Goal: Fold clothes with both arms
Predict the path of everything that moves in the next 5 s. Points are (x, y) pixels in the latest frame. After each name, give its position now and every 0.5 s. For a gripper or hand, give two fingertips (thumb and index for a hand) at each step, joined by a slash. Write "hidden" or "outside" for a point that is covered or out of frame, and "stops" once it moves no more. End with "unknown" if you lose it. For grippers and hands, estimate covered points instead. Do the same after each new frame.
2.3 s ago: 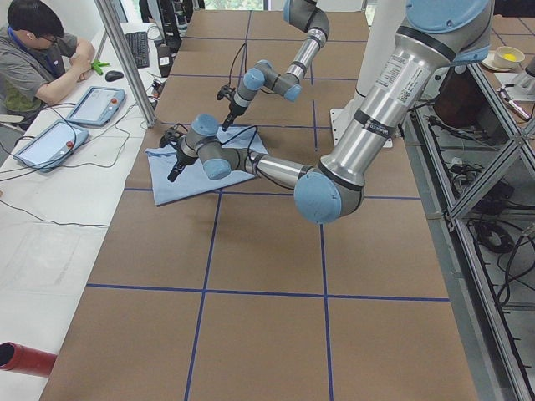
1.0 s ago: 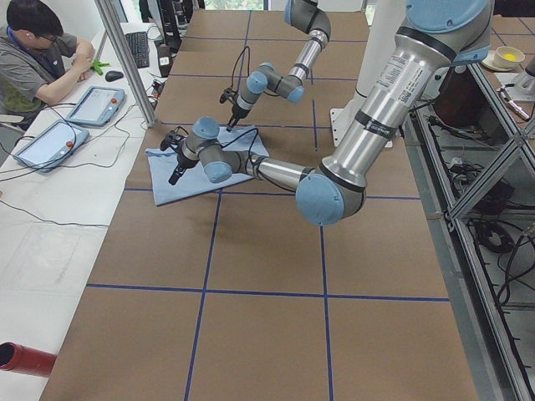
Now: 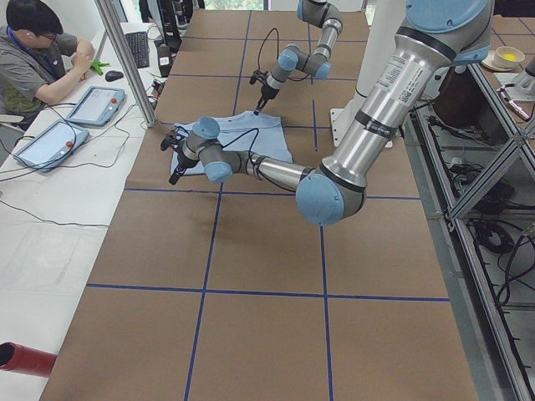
light blue shirt: (233, 145) (251, 132) (263, 123) stops
hand on the left: (83, 55)/(90, 58) (82, 54)/(90, 57) (71, 50)/(77, 52) (39, 41)/(43, 38) (38, 43)/(44, 39) (37, 45)/(44, 39) stops
robot's right gripper: (252, 115)/(253, 115) (280, 101)/(280, 101) (286, 97)/(286, 96) (296, 104)/(295, 95) (307, 109)/(303, 100) (306, 108)/(302, 102) (305, 107)/(301, 102) (307, 108)/(303, 103) (306, 107)/(305, 105) (303, 103)/(303, 103) (302, 96)/(302, 96)

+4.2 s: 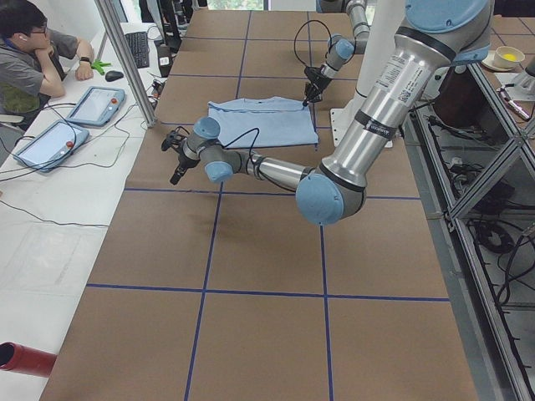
robot's left gripper: (174, 183)/(185, 167) (174, 182)/(185, 167) (175, 182)/(185, 167) (175, 182)/(186, 167) (175, 181)/(186, 166) (190, 167)/(198, 150) (248, 140)/(250, 121) (294, 133)/(292, 115) (311, 138)/(308, 124) (315, 140)/(312, 126) (315, 139)/(313, 127)
robot's right gripper: (304, 106)/(304, 106) (302, 100)/(302, 100) (303, 92)/(303, 92) (306, 91)/(306, 91) (307, 92)/(307, 90) (299, 87)/(300, 80) (292, 82)/(293, 79) (287, 80)/(289, 78) stops

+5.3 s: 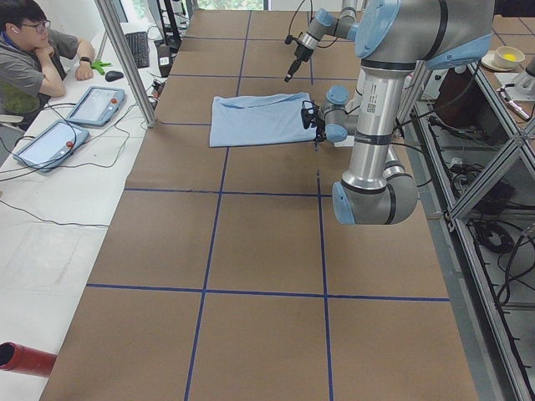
hand on the left: (38, 48)/(47, 43) (43, 47)/(48, 43) (55, 49)/(61, 48) (67, 52)/(74, 53) (80, 55)/(87, 59) (79, 54)/(86, 58) (76, 52)/(84, 56) (75, 54)/(82, 59) stops
robot's left gripper: (316, 140)/(313, 128) (316, 140)/(313, 127) (316, 139)/(313, 128) (315, 136)/(313, 130) (314, 132)/(314, 131) (314, 131)/(314, 131) (314, 131)/(314, 131) (313, 131)/(313, 131) (313, 131)/(313, 130) (313, 130)/(313, 130) (317, 111)/(317, 110)
robot's right gripper: (286, 82)/(289, 79) (286, 82)/(289, 79) (286, 82)/(288, 79) (286, 84)/(289, 81) (287, 87)/(292, 85) (295, 94)/(301, 91) (302, 101)/(309, 96) (302, 105)/(309, 100) (302, 106)/(307, 102) (303, 105)/(303, 104) (303, 93)/(303, 93)

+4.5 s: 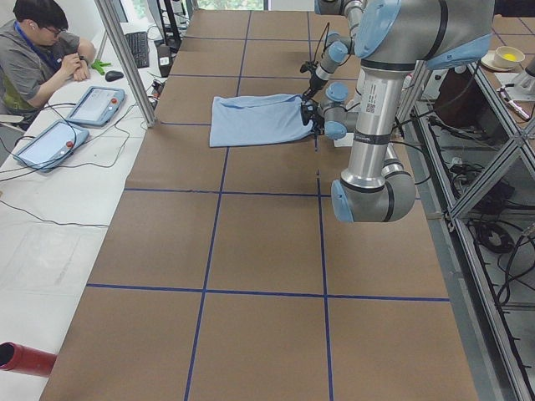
light blue shirt: (263, 120) (267, 120) (271, 120) (275, 120) (269, 123) (263, 126) (257, 129) stops
robot's left gripper: (313, 130)/(313, 130) (317, 110)/(317, 110) (323, 96)/(323, 96) (301, 104)/(301, 103) (275, 117)/(275, 117) (250, 133)/(250, 133) (242, 139)/(242, 139) (240, 140)/(241, 137) (235, 143)/(239, 128) stops
robot's right gripper: (303, 105)/(303, 104) (303, 93)/(303, 93) (308, 75)/(309, 75) (298, 84)/(298, 84) (275, 96)/(275, 96) (256, 105)/(257, 105) (249, 108)/(250, 108) (245, 107)/(250, 104) (253, 113)/(258, 103) (257, 120)/(259, 108) (239, 114)/(242, 100)

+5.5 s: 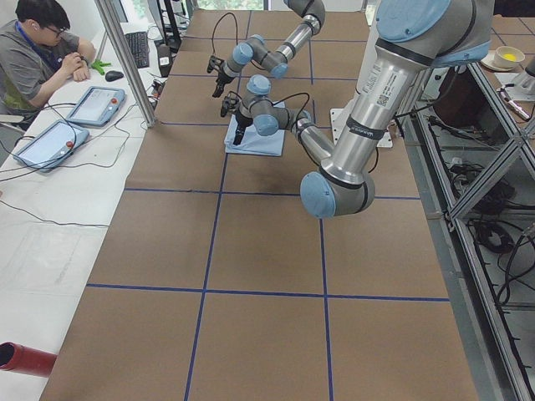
robot's left gripper: (235, 144)/(240, 128) (239, 150)/(243, 135) (242, 150)/(245, 136) (227, 154)/(230, 140) (212, 161)/(215, 147) (207, 149)/(213, 135) (198, 157)/(212, 143) (197, 219)/(214, 199) (219, 273)/(230, 246) (249, 284)/(255, 255) (250, 287)/(256, 258)
robot's right gripper: (216, 98)/(219, 84) (210, 94)/(214, 83) (211, 93)/(214, 83) (211, 93)/(214, 83) (212, 94)/(215, 83) (217, 83)/(219, 73) (229, 37)/(227, 29) (252, 13)/(250, 6) (270, 15)/(270, 8) stops

